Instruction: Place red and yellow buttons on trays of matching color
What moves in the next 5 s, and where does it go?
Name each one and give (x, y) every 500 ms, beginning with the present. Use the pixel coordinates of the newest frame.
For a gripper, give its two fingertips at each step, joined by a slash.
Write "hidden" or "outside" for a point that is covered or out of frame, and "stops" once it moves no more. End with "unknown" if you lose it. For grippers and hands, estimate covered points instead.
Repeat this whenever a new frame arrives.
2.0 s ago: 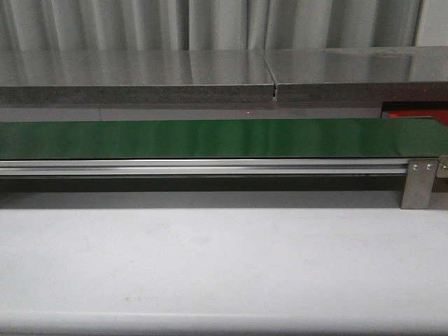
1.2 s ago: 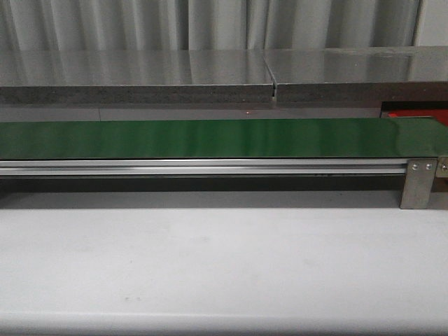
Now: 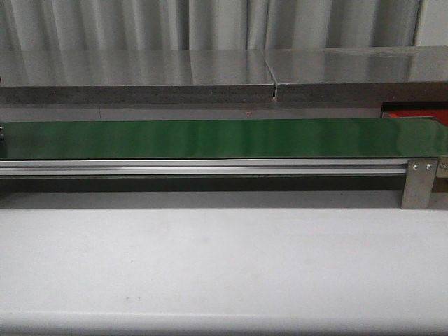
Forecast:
red push button: (0, 129) (8, 116) (26, 115) (43, 115) (65, 114) (87, 114) (109, 114) (131, 114) (154, 114) (177, 113) (200, 113)

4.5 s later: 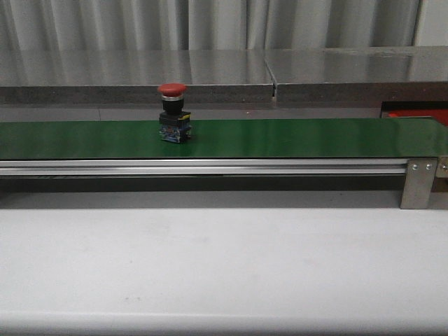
red push button: (174, 113) (198, 113) (222, 113) (244, 113) (267, 112) (290, 112) (313, 112) (337, 111) (360, 111) (388, 103) (432, 65)
yellow push button: hidden hidden hidden (4, 116) (20, 115) (41, 114) (63, 114) (85, 114) (107, 113) (131, 113) (155, 113)
robot's right gripper: outside outside outside outside outside outside outside (436, 27)/outside (384, 68)/(434, 70) (371, 110)/(412, 112) (406, 76)/(434, 77)

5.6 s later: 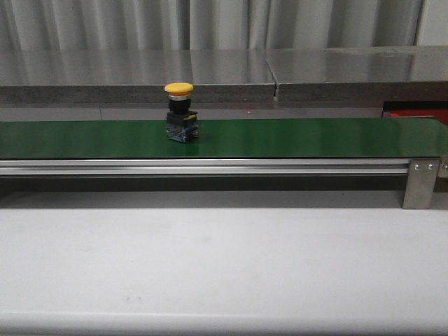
yellow push button: (181, 113) (204, 113) (222, 113) (244, 112) (266, 112) (289, 112) (313, 111) (349, 99) (382, 81) hidden hidden
robot's right gripper: outside outside outside outside outside (357, 72)/(398, 75) (307, 88)/(342, 90) (317, 99)/(336, 100) (445, 43)/outside outside outside

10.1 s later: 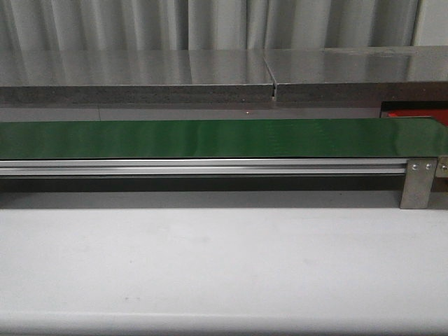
red push button: hidden hidden hidden hidden hidden hidden hidden (6, 119) (26, 118) (50, 118) (66, 118)

